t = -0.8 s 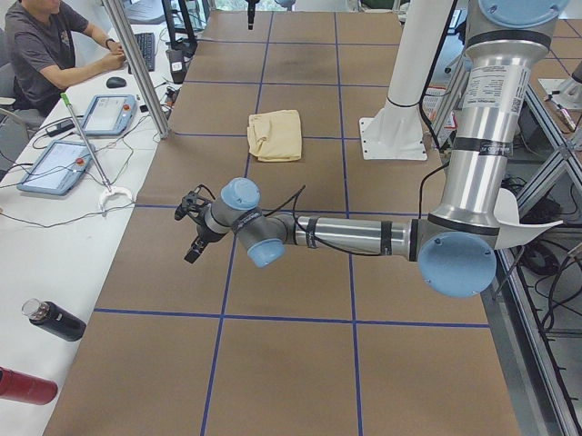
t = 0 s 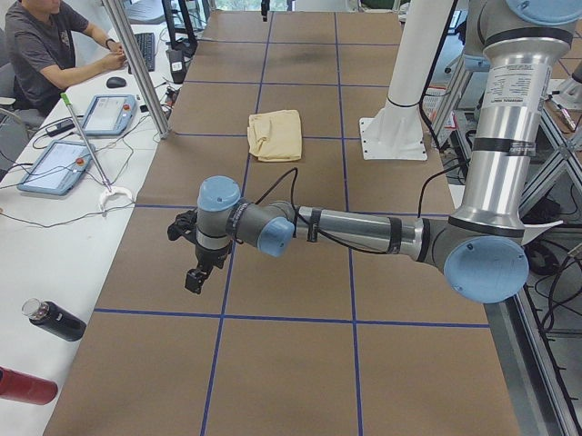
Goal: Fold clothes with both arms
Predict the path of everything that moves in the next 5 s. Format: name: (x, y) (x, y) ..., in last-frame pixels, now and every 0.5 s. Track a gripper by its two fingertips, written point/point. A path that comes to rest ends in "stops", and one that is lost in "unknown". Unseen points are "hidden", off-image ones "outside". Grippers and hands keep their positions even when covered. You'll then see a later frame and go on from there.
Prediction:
robot's left gripper: (197, 289)/(218, 267) (209, 308)/(229, 280) (221, 317)/(238, 287) (226, 316)/(243, 285) (228, 318)/(244, 288) (230, 318)/(245, 288) stops
robot's right gripper: (266, 21)/(268, 11) (273, 11)/(276, 3) (288, 6)/outside (301, 5)/outside stops

